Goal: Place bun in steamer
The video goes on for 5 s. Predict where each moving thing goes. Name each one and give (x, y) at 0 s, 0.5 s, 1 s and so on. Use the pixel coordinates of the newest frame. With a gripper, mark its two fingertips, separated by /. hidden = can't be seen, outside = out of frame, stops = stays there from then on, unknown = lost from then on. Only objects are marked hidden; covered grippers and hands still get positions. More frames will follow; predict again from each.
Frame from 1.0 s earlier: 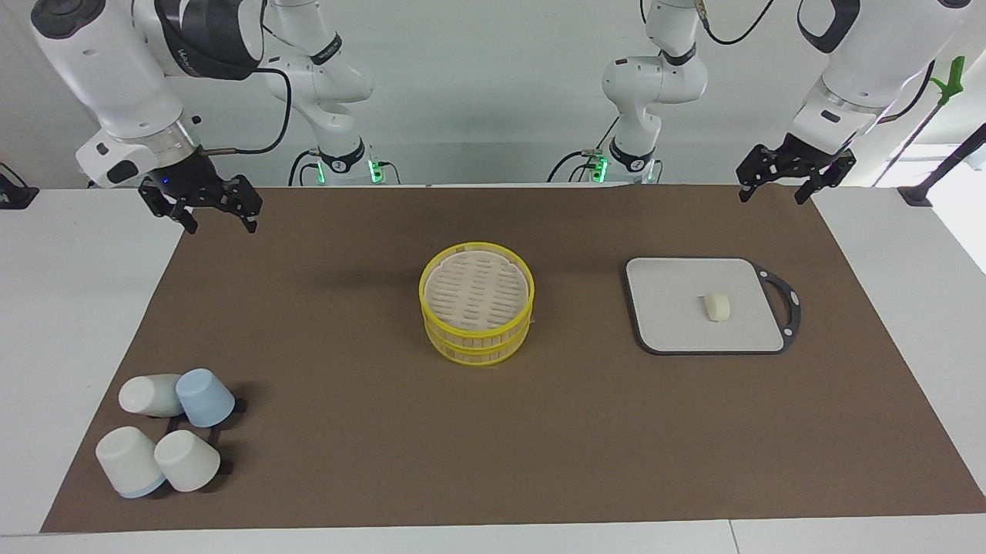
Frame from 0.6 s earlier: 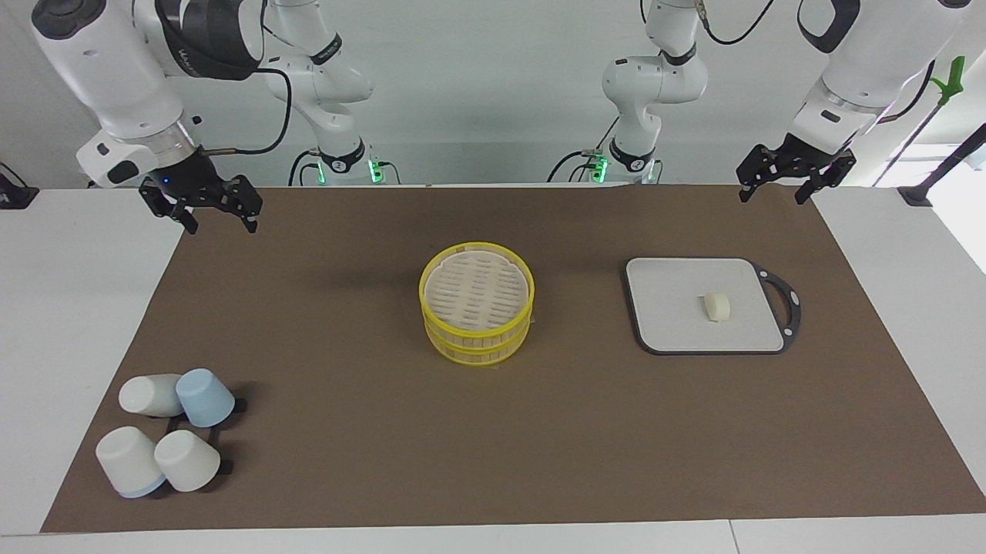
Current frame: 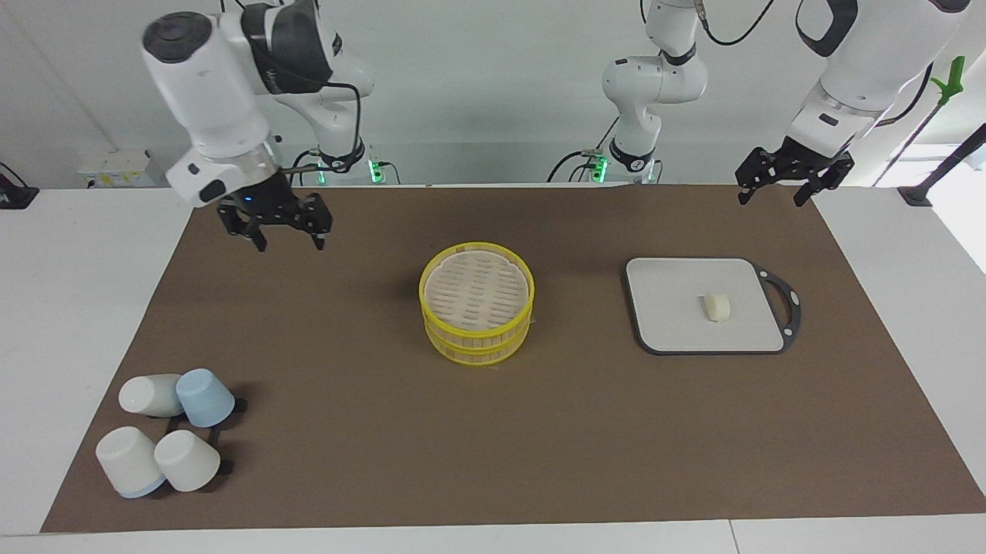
yellow-rimmed steamer lid: (478, 295) (478, 295) (478, 295) (478, 295) (470, 298) (455, 302) (381, 332) (306, 353) (296, 351) stops
small white bun: (716, 308) (716, 308) (716, 308) (716, 308) (716, 308) (716, 308) (719, 306) (677, 303) (568, 305) (505, 309) (498, 314)
robot's left gripper: (745, 202)/(797, 203) (724, 235)/(771, 236) (708, 272)/(750, 271) (702, 299)/(743, 298) (699, 307)/(739, 307) (703, 310)/(729, 310) (706, 308)/(721, 308) (681, 301)/(697, 298) (540, 303)/(558, 301) (488, 320)/(505, 318) (477, 320)/(507, 316)
robot's right gripper: (274, 250)/(327, 249) (430, 279)/(477, 279) (486, 273)/(529, 272) (500, 281)/(543, 280) (509, 290)/(536, 289) (520, 290)/(525, 290) (438, 329)/(443, 329) (364, 341)/(369, 340) stops

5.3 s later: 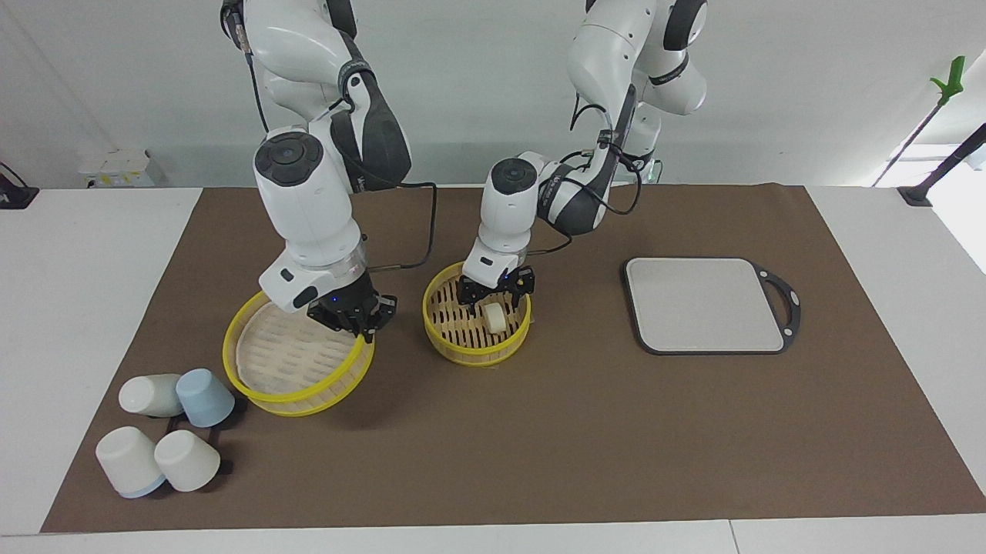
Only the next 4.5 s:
yellow-rimmed steamer lid: (299, 349) (351, 330) (442, 293) (472, 290) stops
robot's left gripper: (473, 313)/(513, 306) (547, 286)/(589, 275) (686, 254)/(732, 248) (743, 233)/(792, 232) (744, 225)/(793, 225) (743, 213)/(793, 213) (751, 205)/(802, 205) stops
robot's right gripper: (363, 339)/(368, 339) (401, 328)/(406, 328) (508, 287)/(513, 287) (526, 295)/(530, 296) (528, 300)/(532, 300) (527, 302)/(532, 303) (494, 299)/(534, 304) (321, 293)/(379, 291) (215, 269)/(274, 267) (217, 260)/(273, 258)

